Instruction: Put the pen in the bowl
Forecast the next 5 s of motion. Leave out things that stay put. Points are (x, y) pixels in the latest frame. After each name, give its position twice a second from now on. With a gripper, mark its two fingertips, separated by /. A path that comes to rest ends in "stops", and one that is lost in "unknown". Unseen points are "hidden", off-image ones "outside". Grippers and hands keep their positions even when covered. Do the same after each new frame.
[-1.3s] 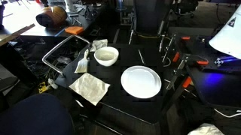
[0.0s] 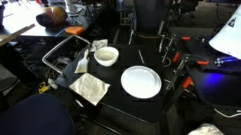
gripper: outside outside (158, 12)/(153, 16) (157, 21)/(150, 27) (157, 22)/(148, 28) (155, 29)/(143, 34) (156, 40)/(142, 43) (157, 47)/(142, 49) (155, 49)/(141, 51) (153, 51)/(138, 52) (152, 53)/(139, 55)

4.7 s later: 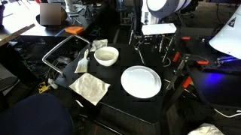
black pen: (141, 57) (141, 57) (144, 57) (139, 51) (134, 44) (128, 38) (114, 32) (106, 34) (104, 40) (107, 47) (106, 52)
gripper: (152, 51)/(138, 53) (152, 54)/(139, 55) (148, 56)/(143, 57) (145, 56)/(144, 56) (138, 45)/(137, 45) (130, 36)/(128, 36) (116, 30)/(114, 30) (105, 30)/(103, 30) (104, 35)/(102, 36) (106, 43)/(104, 44) (108, 50)/(106, 50)

